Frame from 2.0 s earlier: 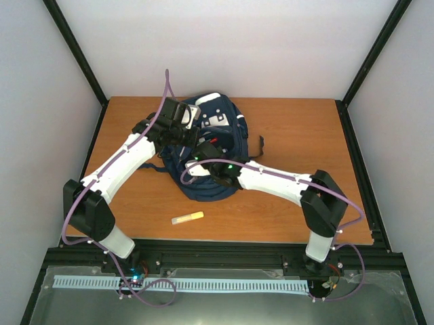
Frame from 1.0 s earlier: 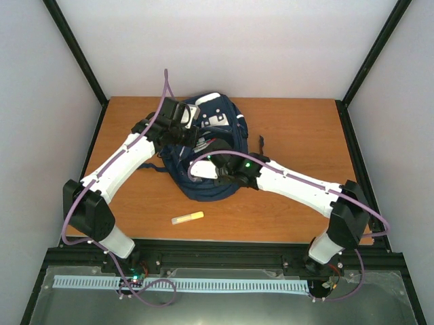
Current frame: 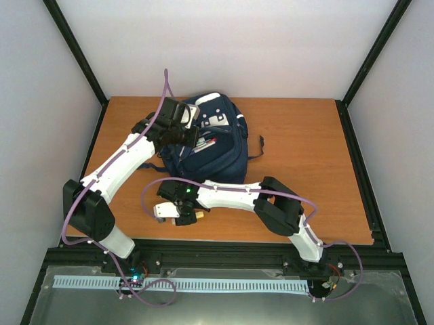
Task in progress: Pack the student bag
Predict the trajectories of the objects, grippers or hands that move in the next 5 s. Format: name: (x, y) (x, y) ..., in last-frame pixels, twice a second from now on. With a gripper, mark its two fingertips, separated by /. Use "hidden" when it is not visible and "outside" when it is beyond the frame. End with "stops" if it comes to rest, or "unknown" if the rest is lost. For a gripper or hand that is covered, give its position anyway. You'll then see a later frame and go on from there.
yellow highlighter: (188, 218) (195, 219) (228, 219) (262, 219) (264, 219) hidden hidden hidden hidden (205, 152) hidden
robot's left gripper: (196, 136)/(197, 136) (196, 136)/(197, 136) (197, 136)/(197, 136) (197, 136)/(197, 136) (197, 137)/(198, 137) (198, 137)/(198, 137) (198, 137)/(198, 137) (197, 136)/(198, 136) (197, 136)/(197, 136) (200, 138)/(200, 138) (229, 160)/(229, 160)
robot's right gripper: (181, 223)/(179, 212) (190, 223)/(189, 217) (238, 222)/(238, 216) (259, 221)/(261, 212) (267, 222)/(268, 217) (251, 183)/(252, 177) (227, 161)/(226, 155) (212, 156)/(210, 152) (211, 150)/(206, 141) (231, 172)/(230, 161) (272, 160)/(280, 151)

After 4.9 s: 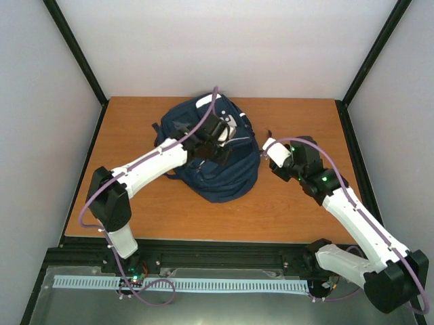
navy blue backpack: (211, 148) (214, 153) (214, 154) (214, 154) (214, 154) (214, 154) (214, 154) (214, 156) stops
robot's left gripper: (227, 156)/(227, 156) (230, 169)/(237, 174) (195, 177)/(208, 183) (193, 184)/(205, 187) (194, 184)/(202, 187) (198, 186)/(200, 187) (200, 188)/(200, 188) (214, 198)/(214, 198) (226, 201)/(227, 201) (232, 197)/(233, 197) (235, 193)/(235, 193)
robot's right gripper: (271, 159)/(278, 149) (260, 167)/(268, 158) (240, 162)/(246, 155) (241, 167)/(247, 161) stops

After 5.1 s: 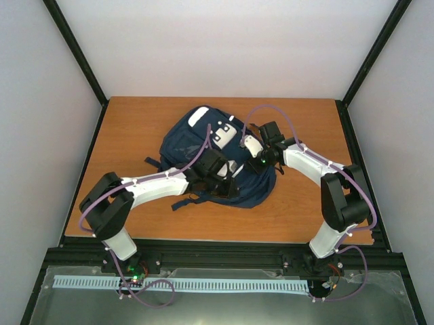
navy blue backpack: (216, 158) (218, 158) (218, 158) (218, 158) (218, 158) (218, 157) (217, 157) (212, 162) (199, 166) (186, 163) (186, 163)
robot's left gripper: (239, 195)/(239, 195) (245, 189)/(252, 190) (221, 167)/(233, 170) (208, 183)/(222, 182) (216, 182)/(225, 177) (227, 185)/(234, 180) (234, 183)/(235, 183) (218, 188)/(219, 187) (178, 187)/(179, 187) (164, 188)/(174, 179) (179, 199)/(187, 189)
robot's right gripper: (244, 169)/(250, 162) (254, 161)/(262, 153) (262, 189)/(269, 180) (249, 199)/(254, 190) (248, 195)/(249, 193) (248, 193)/(248, 193) (250, 193)/(251, 192) (259, 186)/(259, 185) (233, 191)/(233, 190) (217, 191)/(217, 190) (217, 192)/(217, 191)

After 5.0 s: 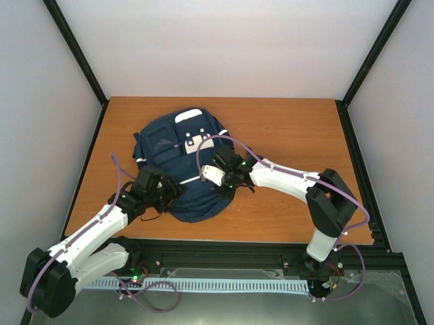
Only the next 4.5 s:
robot's left gripper: (178, 199)/(186, 189) (194, 193)/(204, 183) (196, 195)/(206, 183) (191, 204)/(202, 192) (193, 198)/(199, 190) (186, 190)/(188, 188) (184, 189)/(185, 188) (181, 189)/(184, 185) (163, 166)/(185, 158) (141, 148)/(171, 148)
robot's right gripper: (217, 192)/(217, 191) (217, 192)/(217, 191) (217, 192)/(217, 192) (217, 192)/(217, 191) (218, 193)/(219, 192) (231, 182)/(231, 181) (229, 170)/(229, 169) (227, 165)/(229, 161) (254, 143)/(269, 130) (277, 142)/(305, 132)

